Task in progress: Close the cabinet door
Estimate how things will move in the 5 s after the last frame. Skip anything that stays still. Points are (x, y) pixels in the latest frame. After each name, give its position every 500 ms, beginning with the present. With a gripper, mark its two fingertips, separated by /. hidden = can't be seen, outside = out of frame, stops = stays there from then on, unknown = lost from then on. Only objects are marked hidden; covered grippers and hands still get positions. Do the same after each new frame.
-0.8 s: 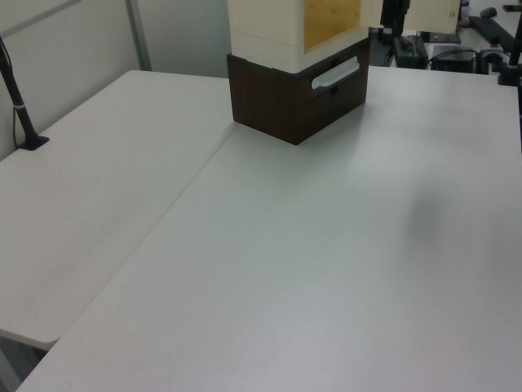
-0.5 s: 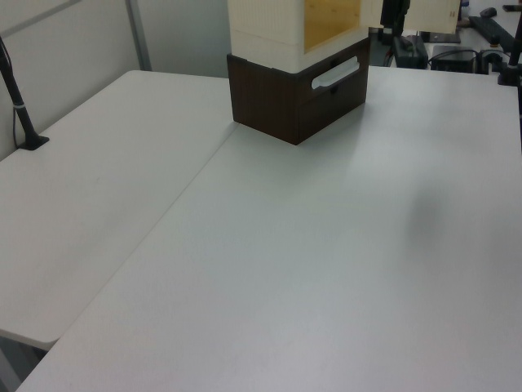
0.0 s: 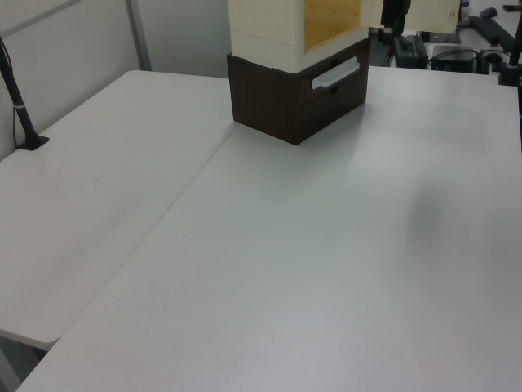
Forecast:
cream cabinet door with orange handle: (410, 13) (410, 13) (410, 13) (410, 13) (410, 13) (409, 13) (391, 18) (362, 20) (336, 19) stops
gripper: (399, 31)/(389, 43) (410, 20)/(409, 31) outside outside outside outside outside outside outside (364, 24)/(364, 24) (399, 29)/(398, 30)

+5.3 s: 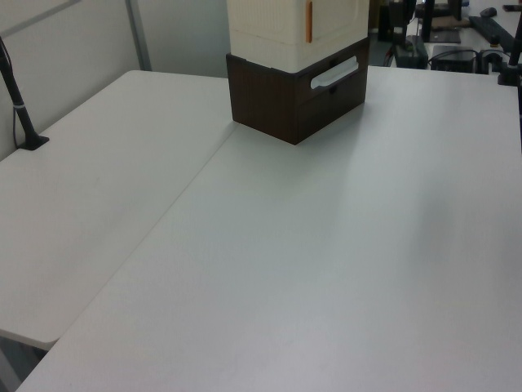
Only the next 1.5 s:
gripper: (401, 39)/(400, 40) (394, 42)/(388, 48) (401, 27)/(392, 39) (404, 33)/(395, 47)

